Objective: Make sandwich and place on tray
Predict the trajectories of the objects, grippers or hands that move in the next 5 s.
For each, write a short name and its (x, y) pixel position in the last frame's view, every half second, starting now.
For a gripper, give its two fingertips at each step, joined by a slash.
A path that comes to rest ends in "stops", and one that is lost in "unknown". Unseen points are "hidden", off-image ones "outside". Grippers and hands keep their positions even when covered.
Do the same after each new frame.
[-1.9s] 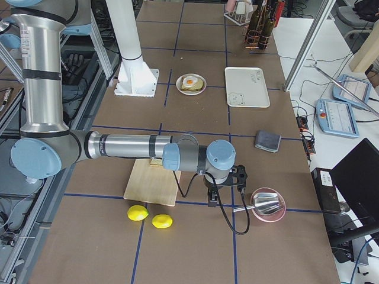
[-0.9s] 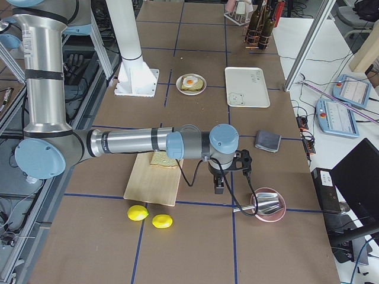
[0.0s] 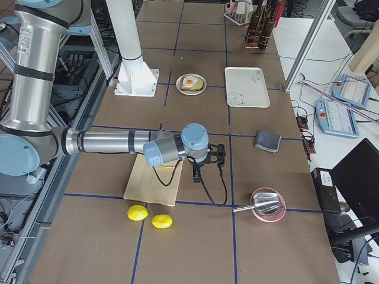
plain bread slice: (164, 159) (164, 159) (164, 159) (164, 159) (164, 159) (164, 160) (165, 161) (167, 158) (169, 153) (179, 139) (192, 123)
robot's right gripper: (200, 158)/(199, 178) (184, 156)/(181, 173) (172, 154)/(170, 170) (167, 157)/(165, 172) (164, 160)/(162, 172) (163, 160)/(162, 171) (163, 163)/(162, 169) (164, 159)/(164, 164) (166, 156)/(166, 159) (169, 152)/(169, 153) (181, 132)/(181, 133)

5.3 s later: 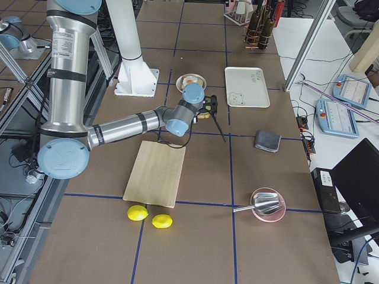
plain bread slice: (200, 113) (201, 91) (199, 76) (195, 79) (192, 82) stops
robot's left gripper: (231, 3)/(227, 7) (231, 3)/(227, 8) (231, 3)/(227, 7) (231, 3)/(227, 8) (231, 3)/(227, 8) (231, 7)/(227, 11) (219, 25)/(217, 29) (203, 48)/(202, 52) (195, 63)/(195, 67) (192, 70)/(192, 73) (192, 73)/(191, 76)
robot's right gripper: (194, 115)/(194, 116) (203, 85)/(203, 86) (196, 79)/(196, 80) (192, 81)/(192, 82) (191, 82)/(191, 85) (199, 79)/(198, 90) (208, 83)/(206, 94) (210, 97)/(211, 110) (211, 109)/(214, 122) (212, 111)/(215, 125) (213, 112)/(215, 126)

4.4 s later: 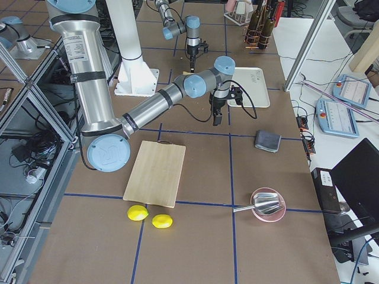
plain bread slice: (191, 81) (192, 80) (192, 79) (199, 75) (206, 72) (214, 70) (228, 73) (243, 76) (246, 78) stops
white plate with egg on toast: hidden hidden hidden hidden hidden (213, 75) (229, 78) (244, 81) (247, 82) stops
robot's left gripper: (193, 70)/(192, 73) (192, 73)/(191, 75) (192, 75)/(192, 77) (192, 76)/(192, 77) (196, 74)/(196, 74) (206, 69)/(206, 69) (224, 72)/(224, 72) (233, 76)/(234, 76) (235, 77)/(236, 77) (231, 71)/(238, 72) (224, 55)/(230, 57)
robot's right gripper: (212, 111)/(215, 125) (213, 112)/(215, 126) (213, 112)/(215, 126) (213, 112)/(215, 126) (214, 116)/(216, 130) (211, 135)/(215, 151) (203, 155)/(206, 174) (202, 157)/(205, 176) stops

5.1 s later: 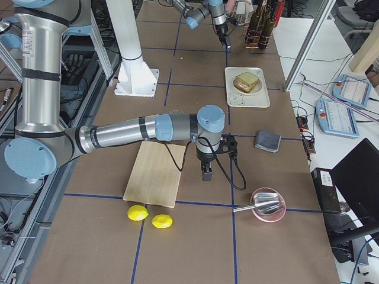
robot's left gripper: (224, 49)/(228, 52) (229, 26)/(228, 32) (231, 6)/(228, 12) (227, 2)/(224, 9) outside/(219, 3) outside stops
robot's right gripper: (203, 159)/(205, 178) (202, 165)/(203, 186) (202, 165)/(202, 186) (201, 165)/(201, 186) (202, 164)/(202, 185) (202, 164)/(201, 185) (200, 168)/(199, 189) (198, 176)/(195, 197) stops

